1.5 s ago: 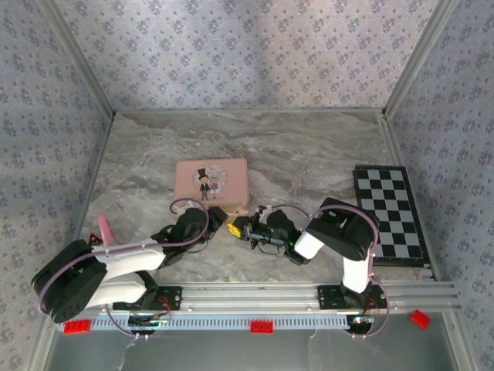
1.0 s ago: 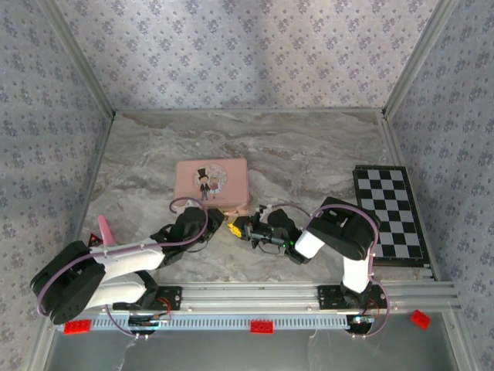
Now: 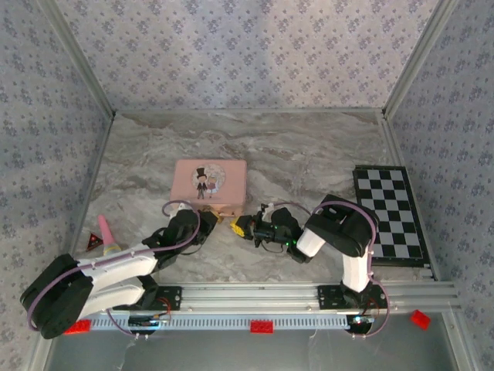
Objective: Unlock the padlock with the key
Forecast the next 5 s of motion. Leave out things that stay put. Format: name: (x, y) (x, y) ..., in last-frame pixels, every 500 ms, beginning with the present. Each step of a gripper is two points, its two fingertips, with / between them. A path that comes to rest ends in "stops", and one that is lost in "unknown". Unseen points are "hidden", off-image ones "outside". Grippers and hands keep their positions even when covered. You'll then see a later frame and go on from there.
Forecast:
robot's right gripper: (232, 223)/(232, 223) (229, 226)/(229, 226) (228, 226)/(228, 226) (226, 226)/(226, 226) (227, 225)/(227, 225) (227, 225)/(227, 225) (228, 222)/(228, 222) (227, 218)/(227, 218) (226, 217)/(226, 217) (230, 214)/(232, 222) (236, 220)/(243, 224)

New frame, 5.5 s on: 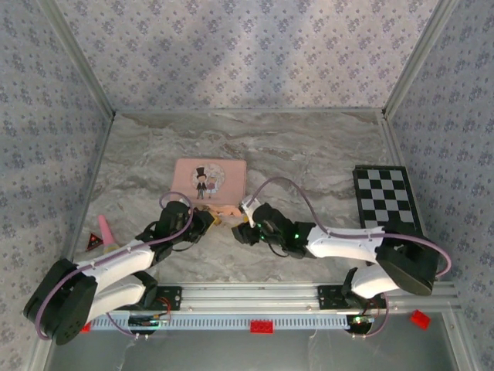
robot's left gripper: (213, 219)/(214, 218) (213, 219)/(214, 218) (213, 219)/(214, 218) (213, 219)/(214, 218) (213, 219)/(214, 218) (213, 219)/(214, 218) (213, 219)/(214, 217) (213, 219)/(214, 217) (213, 219)/(214, 217) (215, 221)/(216, 218) (202, 221)/(210, 211)
robot's right gripper: (234, 227)/(244, 219) (232, 235)/(238, 225) (224, 231)/(229, 222) (223, 227)/(225, 221) (223, 225)/(226, 220) (222, 225)/(224, 221) (222, 225)/(223, 222) (222, 225)/(223, 224) (222, 225)/(223, 224) (223, 228)/(224, 228) (226, 230)/(226, 229)

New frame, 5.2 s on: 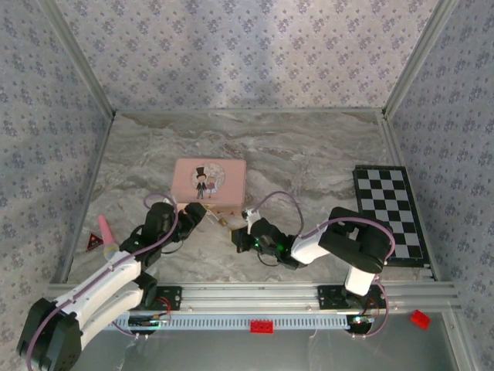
pink suitcase box: (208, 186) (208, 186) (208, 186) (209, 184) (209, 181) (209, 179) (211, 176) (218, 172) (220, 169) (221, 166) (220, 163)
brass padlock: (220, 220) (215, 221) (215, 220) (213, 218) (212, 217) (213, 215) (214, 213) (224, 205) (231, 198) (238, 192) (239, 187)
robot's left gripper: (196, 221)/(205, 209) (193, 219)/(205, 209) (175, 210)/(187, 199) (171, 210)/(184, 199) (170, 208)/(183, 196) (164, 196)/(177, 184) (176, 192)/(188, 181) (190, 195)/(204, 186) (195, 197)/(209, 188) (194, 196)/(207, 187) (192, 196)/(205, 186)
robot's right gripper: (232, 231)/(232, 231) (236, 222)/(242, 220) (218, 224)/(226, 218) (214, 220)/(222, 215) (214, 213)/(220, 209) (215, 210)/(215, 210) (217, 208)/(217, 208) (227, 201)/(227, 201) (236, 194)/(236, 194) (238, 186)/(238, 186) (240, 180)/(241, 180)

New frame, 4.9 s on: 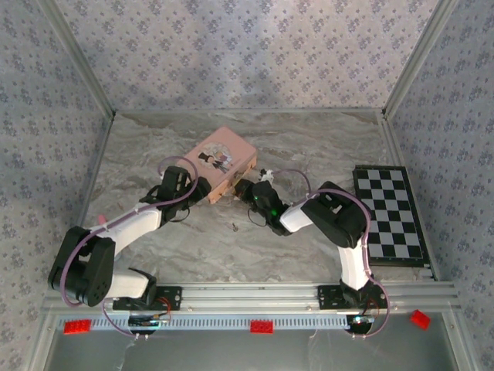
brass padlock: (239, 188) (240, 184) (241, 181) (242, 181) (244, 179) (246, 175) (250, 172) (257, 181) (255, 199) (250, 213) (252, 219)
robot's left gripper: (192, 196)/(206, 186) (191, 195)/(205, 184) (191, 193)/(205, 183) (197, 185)/(210, 174) (199, 184)/(209, 173) (199, 184)/(209, 173) (199, 184)/(209, 173) (197, 192)/(212, 182) (185, 200)/(203, 194) (182, 204)/(200, 198) (182, 205)/(200, 199)
robot's right gripper: (238, 182)/(239, 182) (243, 180)/(243, 180) (244, 177)/(244, 177) (244, 177)/(244, 177) (247, 175)/(247, 175) (246, 172)/(246, 172) (251, 165)/(251, 165) (262, 166)/(262, 167) (253, 201)/(253, 201) (250, 210)/(250, 210) (255, 212)/(260, 214)

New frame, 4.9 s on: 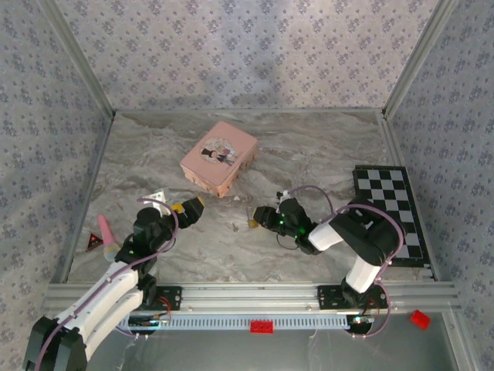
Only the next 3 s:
robot's left gripper: (182, 205)/(200, 199) (176, 205)/(196, 197) (136, 187)/(165, 177) (124, 192)/(153, 184) (139, 179)/(166, 177) (133, 183)/(159, 178) (133, 183)/(160, 178)
robot's right gripper: (255, 212)/(258, 214) (267, 202)/(276, 203) (307, 181)/(330, 180) (334, 188)/(357, 190) (331, 181)/(354, 181) (333, 177)/(354, 177) (329, 176)/(356, 177)

